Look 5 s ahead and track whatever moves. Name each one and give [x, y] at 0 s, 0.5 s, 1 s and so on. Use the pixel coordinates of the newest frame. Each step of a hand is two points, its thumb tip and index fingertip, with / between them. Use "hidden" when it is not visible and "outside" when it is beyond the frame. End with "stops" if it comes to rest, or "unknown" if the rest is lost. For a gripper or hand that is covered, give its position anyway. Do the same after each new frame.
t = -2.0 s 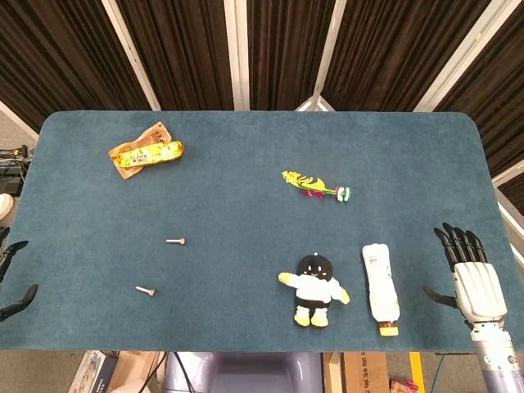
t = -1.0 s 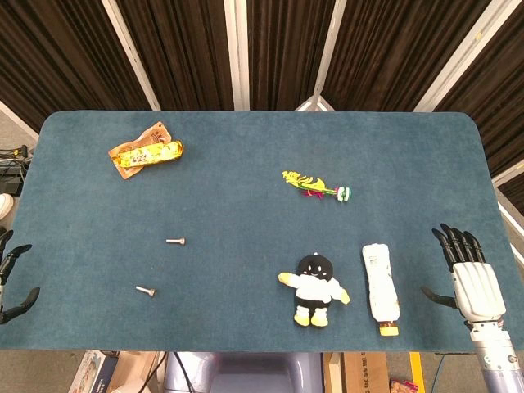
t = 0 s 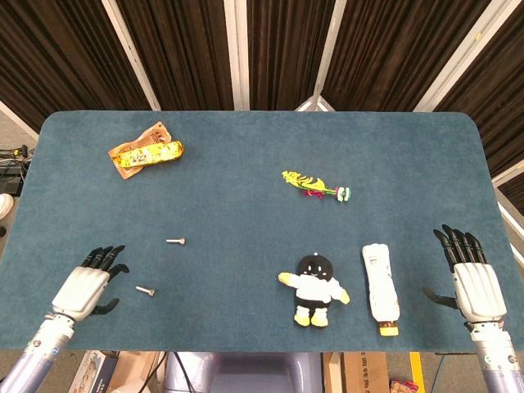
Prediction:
silver metal bolt: [146, 291] [146, 291] [146, 291] [146, 291] [145, 292] [144, 294] [144, 294] [142, 294] [138, 285] stops
left robot hand: [118, 300]/[129, 272] [130, 298]/[138, 276] [135, 296]/[142, 279] [138, 297]/[145, 281] [138, 298]/[142, 287] [134, 297]/[138, 288] [139, 296]/[142, 290] [136, 295]/[138, 289] [134, 286]/[137, 280] [133, 285]/[137, 273] [131, 277]/[142, 248]

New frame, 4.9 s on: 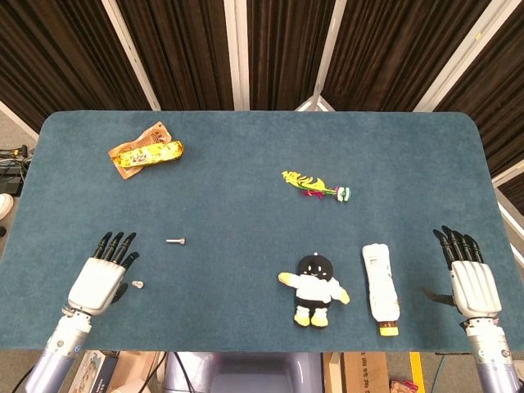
left robot hand: [126, 284]/[138, 255] [149, 250]/[160, 222] [157, 249]/[165, 226] [163, 248]/[170, 230] [166, 246]/[171, 232] [169, 245]/[174, 234] [169, 245]/[174, 235] stops

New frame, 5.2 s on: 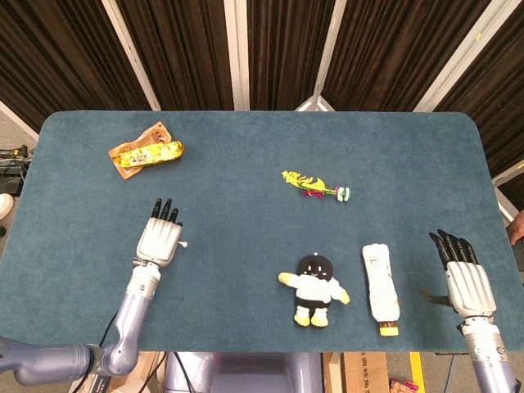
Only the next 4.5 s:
silver metal bolt: [179, 242] hidden [169, 228] [171, 230] stops
left robot hand: [174, 243]/[178, 236] [172, 234]/[176, 229] [166, 228]/[171, 224] [166, 229]/[171, 226] [167, 232]/[173, 229] [168, 234]/[173, 229] [171, 236]/[180, 227] [168, 236]/[180, 218] [106, 232]/[122, 191] [53, 269]/[57, 232]

